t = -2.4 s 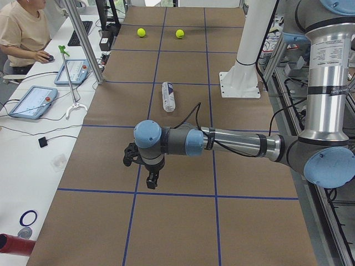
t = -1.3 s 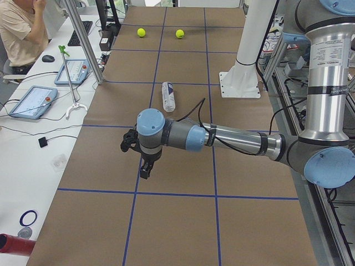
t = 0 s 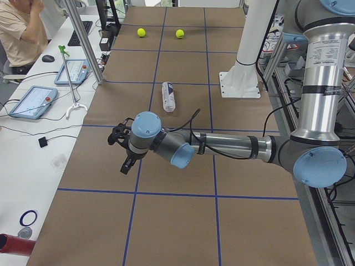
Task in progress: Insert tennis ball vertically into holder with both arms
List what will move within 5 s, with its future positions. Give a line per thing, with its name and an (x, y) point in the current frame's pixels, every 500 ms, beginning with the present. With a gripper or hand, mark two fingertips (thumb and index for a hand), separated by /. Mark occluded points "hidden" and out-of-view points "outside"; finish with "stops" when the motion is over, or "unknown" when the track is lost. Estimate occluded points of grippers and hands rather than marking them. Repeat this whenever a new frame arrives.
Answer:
person's hand: (37, 3)/(41, 1) (41, 22)/(44, 21) (45, 41)/(47, 41) (47, 52)/(50, 54) (49, 54)/(53, 57) stops
robot's left gripper: (127, 170)/(138, 153) (116, 171)/(130, 156) (109, 132)/(126, 124) (126, 110)/(142, 105) (139, 96)/(154, 93) (148, 85)/(162, 84) (158, 82)/(172, 83) (158, 82)/(171, 83) (159, 84)/(172, 83) (160, 85)/(173, 84) (161, 88)/(174, 87)

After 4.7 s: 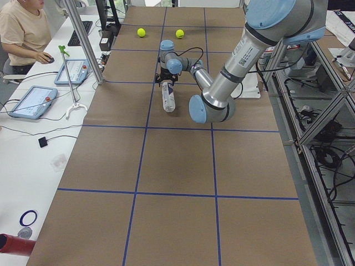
clear tennis ball can: (169, 97) (169, 97) (169, 96) (169, 95) (168, 93) (165, 79) (161, 64) (159, 56) (159, 57) (161, 60) (165, 67)
robot's left gripper: (160, 87)/(173, 86) (162, 88)/(174, 87) (163, 90)/(175, 89) (163, 90)/(175, 89) (163, 87)/(173, 87) (157, 70)/(167, 71) (155, 50)/(166, 49) (152, 38)/(162, 35) (146, 38)/(156, 34) (153, 51)/(162, 46) (157, 56)/(167, 52)

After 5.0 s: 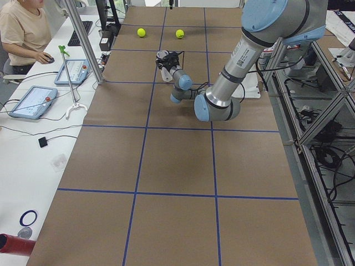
yellow tennis ball: (180, 34) (180, 34) (180, 34) (180, 34) (180, 34) (180, 34) (180, 34) (180, 33) (178, 32) (171, 30) (168, 33)
robot's right gripper: (172, 10)/(173, 5) (170, 15)/(172, 10) (172, 20)/(173, 15) (176, 27)/(176, 22) (181, 30)/(180, 24) (183, 33)/(181, 28) (182, 36)/(180, 29) (182, 36)/(180, 31) (180, 34)/(179, 31) (172, 31)/(172, 28) (167, 32)/(169, 29)

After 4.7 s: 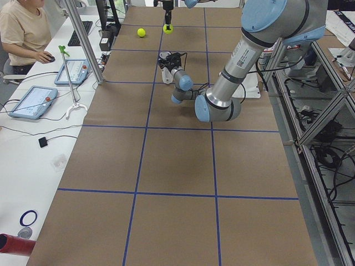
yellow tennis ball: (168, 29) (167, 35) (167, 41) (166, 47) (166, 50) (166, 54) (167, 60) (167, 68) (167, 76) (167, 80) (167, 81)
person's hand: (49, 55)/(53, 58) (49, 55)/(53, 58) (49, 55)/(53, 58) (49, 55)/(53, 58) (49, 55)/(52, 58) (48, 54)/(51, 58) (48, 54)/(50, 58) (47, 54)/(50, 58) (47, 54)/(50, 58) (43, 49)/(45, 52) (35, 39)/(36, 39)
robot's right gripper: (168, 30)/(170, 27) (166, 35)/(169, 32) (165, 42)/(169, 40) (165, 48)/(168, 44) (165, 50)/(168, 46) (166, 50)/(168, 46) (165, 50)/(168, 44) (165, 49)/(168, 43) (164, 47)/(166, 41) (163, 43)/(165, 37) (160, 37)/(161, 30)

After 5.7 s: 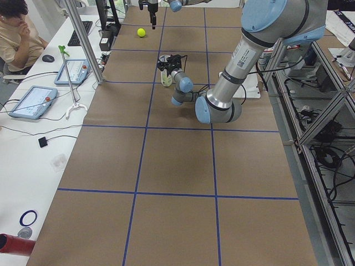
yellow tennis ball: (141, 33) (141, 33) (141, 32) (141, 32) (140, 30) (141, 27) (148, 28) (158, 35) (166, 45) (166, 50) (166, 55)
robot's right gripper: (154, 30)/(152, 24) (150, 32)/(148, 27) (146, 34)/(143, 27) (144, 36)/(141, 29) (142, 34)/(140, 29) (141, 29)/(140, 25) (145, 30)/(147, 28) (157, 38)/(160, 36) (164, 47)/(168, 43) (165, 49)/(168, 45) (163, 51)/(166, 47)

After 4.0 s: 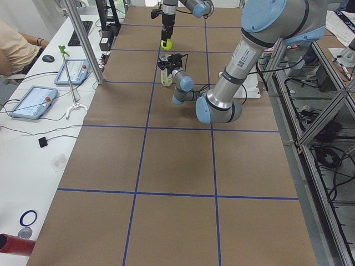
yellow tennis ball: (166, 44) (166, 50) (166, 55) (166, 61) (166, 67) (165, 74) stops
robot's left gripper: (160, 59)/(171, 55) (160, 59)/(172, 55) (160, 59)/(171, 55) (160, 59)/(171, 55) (159, 59)/(171, 55) (155, 52)/(167, 49) (151, 58)/(164, 54) (142, 68)/(155, 64) (127, 87)/(140, 82) (110, 113)/(124, 104) (101, 151)/(118, 140)
robot's right gripper: (164, 47)/(168, 43) (165, 49)/(168, 45) (163, 51)/(166, 47) (162, 50)/(166, 44) (162, 49)/(165, 43) (156, 41)/(158, 35) (152, 28)/(152, 22) (152, 15)/(150, 9) (159, 8)/(157, 3) (167, 4)/outside (172, 3)/outside

